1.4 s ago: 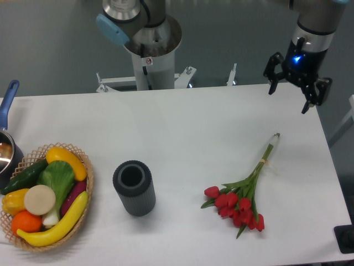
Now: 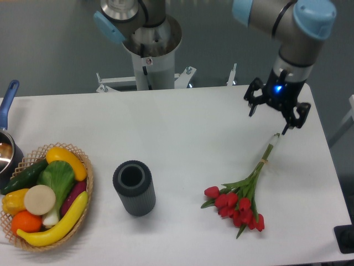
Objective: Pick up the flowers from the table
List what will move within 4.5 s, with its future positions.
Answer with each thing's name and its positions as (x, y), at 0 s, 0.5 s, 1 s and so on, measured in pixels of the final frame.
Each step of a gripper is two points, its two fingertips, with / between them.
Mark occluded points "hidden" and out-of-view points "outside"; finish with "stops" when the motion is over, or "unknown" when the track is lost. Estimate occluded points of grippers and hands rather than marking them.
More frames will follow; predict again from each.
bunch of red tulips: (243, 197) (243, 197) (243, 197) (243, 197) (243, 197) (243, 196) (240, 193) (242, 190) (245, 183) (248, 176)
gripper: (283, 131)/(253, 115) (274, 161)/(247, 144) (270, 174)/(244, 157) (260, 183)/(236, 165) (262, 187)/(238, 169) (257, 186)/(238, 172) (253, 184)/(245, 178) (257, 180)/(251, 177) (267, 165)/(260, 162) (254, 169)/(245, 165)

